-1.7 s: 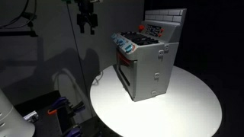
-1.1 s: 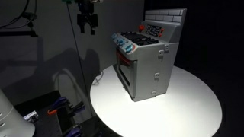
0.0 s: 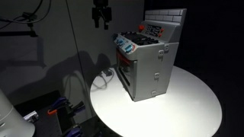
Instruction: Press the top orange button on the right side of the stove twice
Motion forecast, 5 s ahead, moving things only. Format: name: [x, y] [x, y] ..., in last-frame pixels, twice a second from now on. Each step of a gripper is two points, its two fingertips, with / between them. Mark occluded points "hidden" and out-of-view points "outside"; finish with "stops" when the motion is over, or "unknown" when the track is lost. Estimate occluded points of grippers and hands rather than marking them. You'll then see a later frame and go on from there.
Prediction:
black robot gripper: [97, 27]/[106, 29] [108, 26]/[116, 28] [119, 24]/[126, 26] [126, 23]/[132, 25] [128, 24]/[134, 26] [135, 25]/[141, 27] [143, 26]/[147, 28] [148, 27]/[153, 29] [153, 28]/[157, 30] [157, 29]/[161, 31] [160, 30]/[164, 32]

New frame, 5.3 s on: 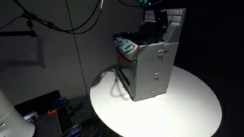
black robot gripper: [161, 30]/[164, 32] [160, 30]/[164, 32] [160, 30]/[164, 32] [159, 29]/[163, 31] [159, 25]/[162, 27] [159, 26]/[162, 28] [159, 26]/[163, 28] [159, 27]/[163, 29] [159, 28]/[163, 30] stops

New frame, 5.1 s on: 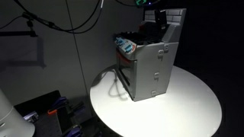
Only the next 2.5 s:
black robot gripper: [160, 29]/[164, 31] [161, 30]/[164, 32] [161, 30]/[165, 32] [155, 26]/[158, 28] [138, 22]/[142, 24] [123, 17]/[129, 18]

